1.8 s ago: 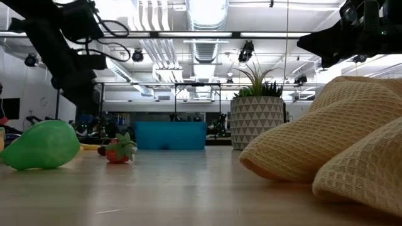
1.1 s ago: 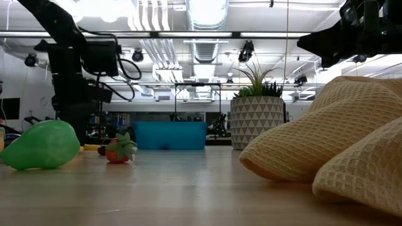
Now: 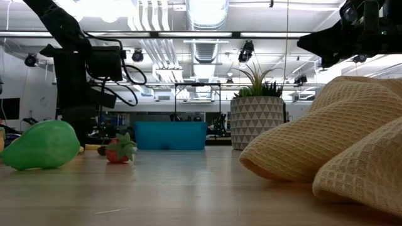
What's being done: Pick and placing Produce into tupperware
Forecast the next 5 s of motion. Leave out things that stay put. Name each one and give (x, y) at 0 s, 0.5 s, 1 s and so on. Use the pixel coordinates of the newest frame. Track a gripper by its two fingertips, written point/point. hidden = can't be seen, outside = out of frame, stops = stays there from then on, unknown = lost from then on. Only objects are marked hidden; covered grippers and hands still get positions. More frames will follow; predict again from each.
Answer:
yellow toy banana: (92, 147) (92, 147) (93, 144) (96, 139) (117, 123) (142, 106) (162, 96) (162, 112) (162, 117) (161, 119) hidden
robot's left gripper: (79, 147)/(80, 149) (79, 148)/(80, 149) (83, 145)/(83, 145) (93, 139)/(93, 139) (125, 113)/(125, 113) (159, 77)/(159, 76) (161, 97)/(161, 97) (156, 114)/(156, 114) (156, 121)/(156, 121) (153, 121)/(153, 121) (152, 121)/(153, 122)
robot's right gripper: (297, 42)/(296, 45) (297, 42)/(296, 45) (297, 42)/(296, 45) (297, 42)/(296, 44) (297, 42)/(296, 44) (298, 44)/(296, 46) (298, 46)/(296, 49) (298, 48)/(296, 51) stops

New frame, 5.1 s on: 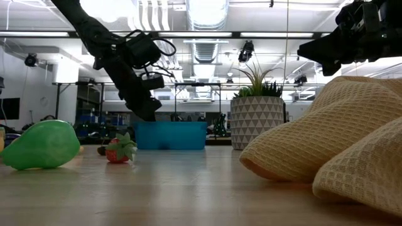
robot's left gripper: (152, 121)/(154, 122) (159, 113)/(160, 115) (175, 29)/(172, 25) (141, 22)/(136, 17) (144, 60)/(134, 51) (127, 106)/(114, 97) (110, 129)/(98, 127) (105, 149)/(93, 151) (117, 144)/(104, 147) (115, 147)/(101, 150) (110, 146)/(98, 148)

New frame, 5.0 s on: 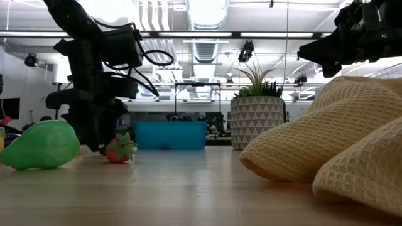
small dark red fruit: (104, 151) (104, 151) (104, 151) hidden hidden hidden (111, 139) (119, 134) (123, 133) (127, 133) (131, 134)
robot's left gripper: (110, 146)/(98, 148) (112, 145)/(98, 147) (109, 151)/(98, 152) (107, 151)/(104, 152) (106, 151)/(106, 151) (106, 152)/(106, 152) (114, 140)/(114, 140) (122, 133)/(122, 133) (122, 133)/(122, 133) (130, 129)/(130, 129) (133, 127)/(133, 127)

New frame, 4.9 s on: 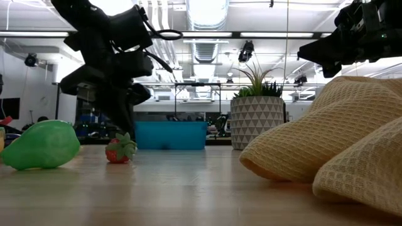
small dark red fruit: (131, 134) (131, 134) (131, 135) (120, 137) hidden hidden hidden hidden hidden (123, 46) (112, 46)
robot's left gripper: (131, 128)/(131, 128) (133, 128)/(132, 128) (134, 129)/(129, 128) (131, 136)/(121, 137) (128, 154)/(116, 157) (128, 154)/(121, 156) (124, 155)/(123, 155) (135, 136)/(135, 136) (143, 76)/(142, 76) (120, 27)/(120, 27) (109, 39)/(109, 39)

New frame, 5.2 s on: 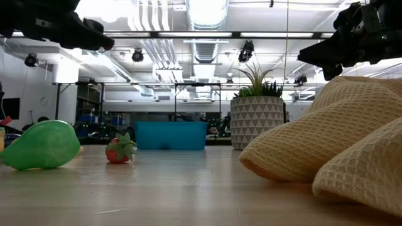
small dark red fruit: (108, 46) (122, 56) (135, 74) (149, 93) (156, 108) (156, 114) hidden hidden hidden hidden hidden
robot's left gripper: (112, 38)/(112, 38) (126, 50)/(126, 50) (141, 79)/(141, 79) (156, 92)/(156, 92) (156, 108)/(157, 108) (160, 116)/(160, 116) (163, 124)/(163, 124) (163, 124)/(163, 124) (162, 125)/(163, 125) (161, 124)/(164, 125) (169, 110)/(172, 109)

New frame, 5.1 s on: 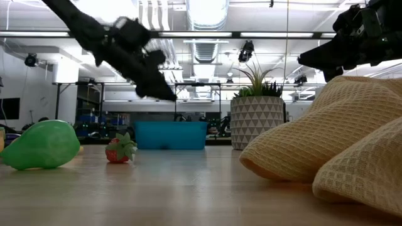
robot's left gripper: (173, 96)/(175, 94) (164, 11)/(158, 2) (150, 8)/outside (157, 5)/outside (163, 4)/outside outside outside outside (156, 20)/(141, 15) (159, 63)/(141, 59) (147, 99)/(124, 98)
robot's right gripper: (299, 59)/(298, 62) (299, 59)/(298, 62) (299, 59)/(298, 62) (299, 59)/(298, 62) (300, 63)/(299, 65) (310, 52)/(310, 52) (310, 47)/(310, 47) (307, 50)/(307, 50) stops

